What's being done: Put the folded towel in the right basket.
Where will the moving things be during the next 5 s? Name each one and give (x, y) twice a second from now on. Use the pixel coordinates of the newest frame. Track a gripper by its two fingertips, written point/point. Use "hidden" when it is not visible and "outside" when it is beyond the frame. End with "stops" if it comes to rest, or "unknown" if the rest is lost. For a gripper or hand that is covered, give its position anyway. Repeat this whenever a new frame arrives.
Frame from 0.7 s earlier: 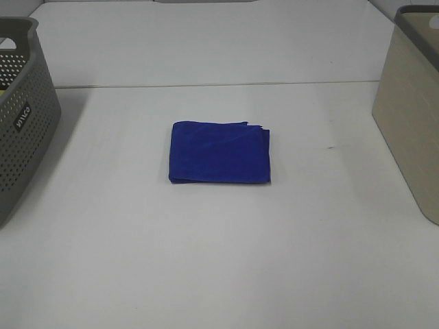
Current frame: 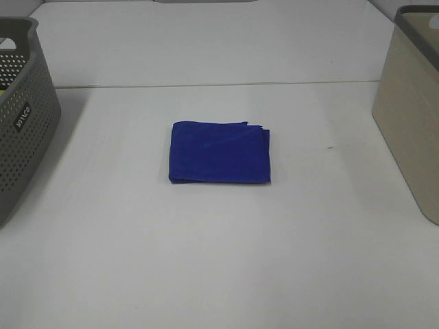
folded blue towel: (219, 152) (219, 152) (219, 152) (219, 152) (219, 152) (219, 152) (219, 152) (219, 152) (219, 152) (217, 152) (207, 154)
black robot gripper: outside outside outside outside outside outside outside outside outside (234, 106)/(283, 125) (223, 125)/(257, 137)

